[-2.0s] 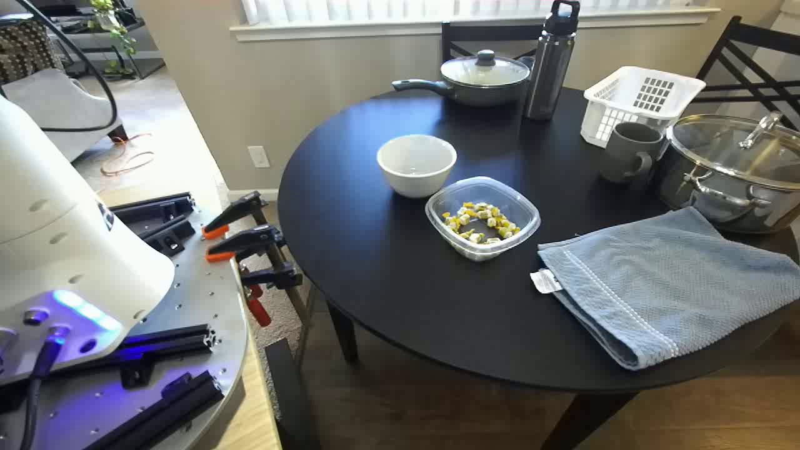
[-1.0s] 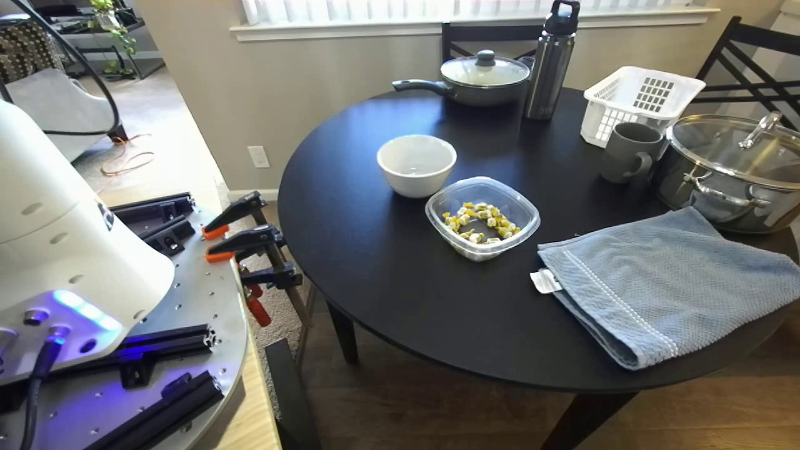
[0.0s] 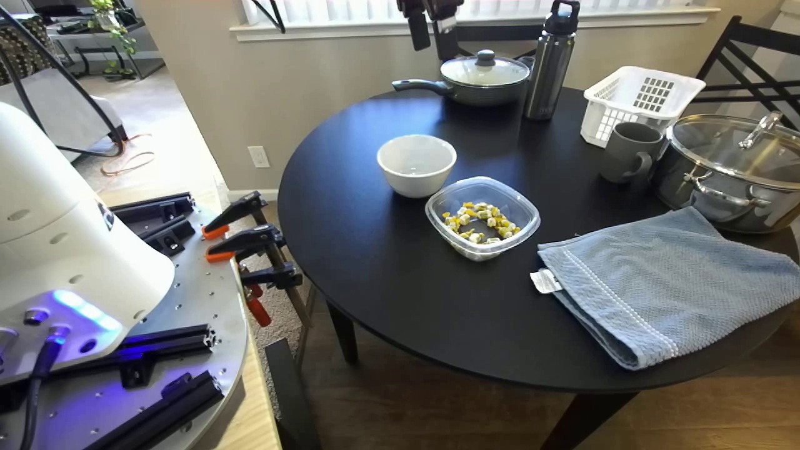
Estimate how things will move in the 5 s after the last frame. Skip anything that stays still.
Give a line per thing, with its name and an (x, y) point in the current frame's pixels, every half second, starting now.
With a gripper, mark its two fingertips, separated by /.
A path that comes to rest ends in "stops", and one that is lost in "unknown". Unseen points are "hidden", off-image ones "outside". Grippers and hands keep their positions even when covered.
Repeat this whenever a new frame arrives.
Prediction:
yellow wrapped candy: (490, 219) (490, 219) (490, 219) (490, 219) (490, 219) (490, 219) (490, 221) (486, 222) (480, 195) (466, 143) (421, 122)
gripper: (450, 57)/(426, 50) (449, 58)/(426, 51) (457, 151)/(437, 128) (471, 211)/(457, 180) (496, 218)/(481, 189) (499, 227)/(487, 199) (493, 226)/(486, 210) (479, 225)/(478, 222) (480, 202)/(480, 202) (459, 137)/(459, 137) (412, 124)/(410, 123)

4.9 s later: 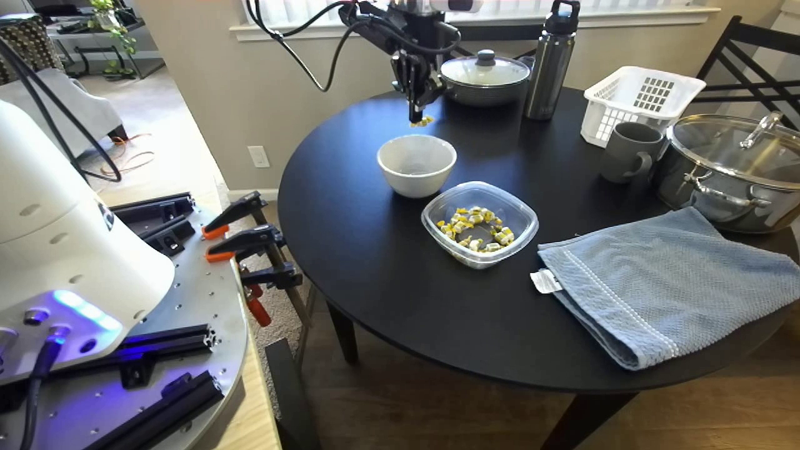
yellow wrapped candy: (449, 229) (449, 229) (449, 229) (451, 230) (456, 233) (463, 237) (470, 237) (474, 222) (458, 171) (437, 142) (417, 145)
gripper: (417, 122)/(416, 122) (427, 133)/(416, 124) (483, 178)/(458, 159) (478, 234)/(457, 207) (468, 248)/(453, 221) (467, 247)/(459, 232) (465, 240)/(464, 236) (476, 219)/(476, 219) (479, 168)/(478, 167) (425, 129)/(424, 129) (416, 139)/(410, 133)

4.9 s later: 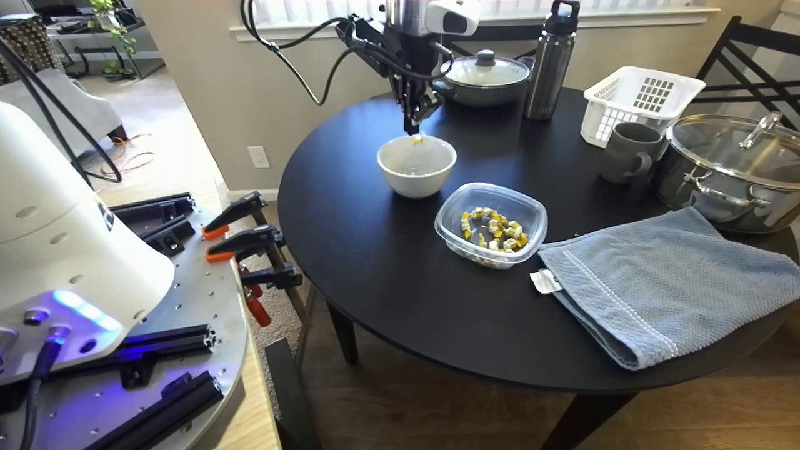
yellow wrapped candy: (418, 139) (417, 161) (416, 174) stops
yellow wrapped candy: (495, 229) (495, 229) (495, 229) (495, 229) (493, 231) (491, 232) (490, 234) (492, 217) (471, 158) (436, 157) (423, 166)
gripper: (413, 134)/(410, 132) (456, 159)/(439, 145) (498, 209)/(472, 182) (500, 239)/(478, 210) (498, 245)/(479, 217) (492, 250)/(481, 231) (489, 242)/(486, 237) (499, 220)/(496, 214) (483, 153)/(479, 149) (438, 132)/(431, 127) (447, 142)/(427, 127)

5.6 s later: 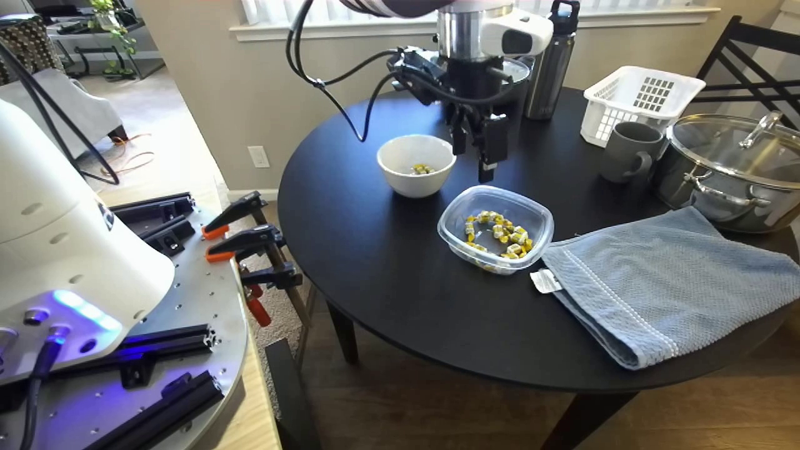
gripper: (484, 179)/(460, 155) (500, 225)/(480, 197) (501, 251)/(483, 222) (498, 253)/(488, 236) (495, 241)/(494, 238) (494, 235)/(492, 233) (510, 217)/(499, 201) (521, 224)/(502, 196) (523, 243)/(504, 212) (518, 257)/(501, 226) (523, 260)/(509, 229)

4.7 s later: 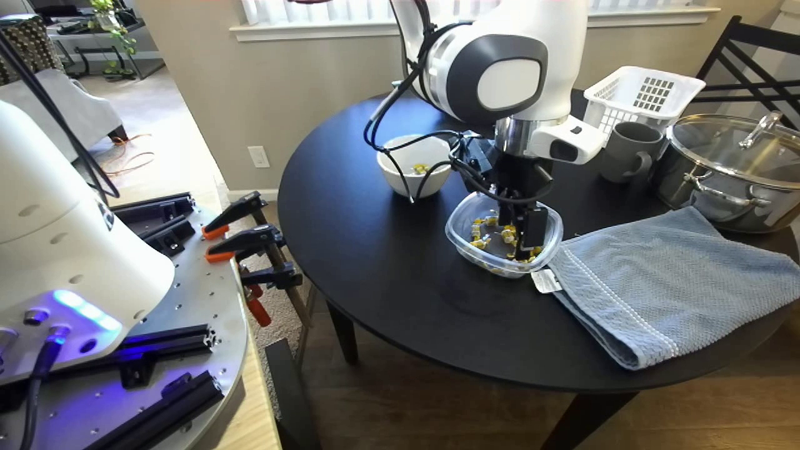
clump of yellow wrapped candies: (516, 241) (513, 239) (509, 227) (505, 215) (498, 198) (469, 154) (427, 128) (409, 160) (411, 170) stops
gripper: (521, 258)/(505, 227) (520, 263)/(508, 233) (518, 256)/(512, 240) (517, 249)/(515, 243) (511, 220)/(508, 214) (479, 171)/(474, 166) (434, 132)/(428, 128) (425, 131)/(410, 123) (446, 139)/(416, 122) (488, 180)/(456, 156) (486, 229)/(461, 200)

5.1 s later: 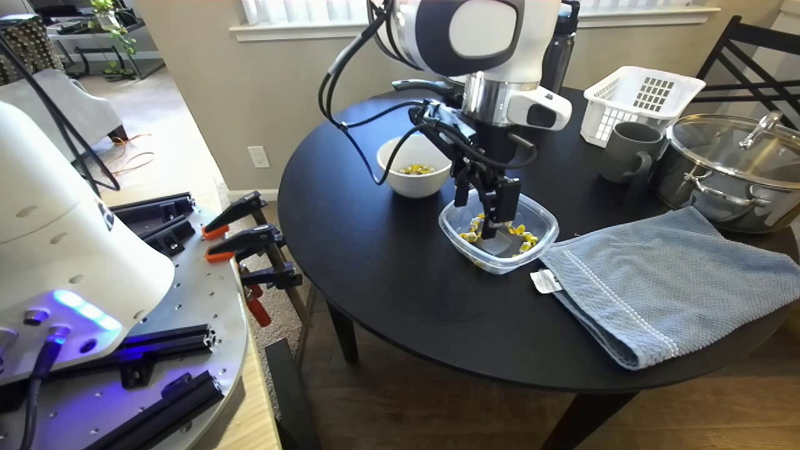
yellow wrapped candy: (470, 236) (467, 239) (466, 240) (467, 241) (468, 243) (477, 231) (474, 183) (442, 143) (429, 154) (418, 169) (418, 169)
gripper: (487, 237)/(462, 208) (489, 257)/(464, 228) (487, 259)/(461, 230) (475, 256)/(461, 240) (469, 251)/(464, 246) (485, 234)/(480, 229) (488, 185)/(482, 181) (451, 142)/(446, 138) (441, 139)/(431, 132) (476, 165)/(450, 149) (507, 211)/(473, 188)

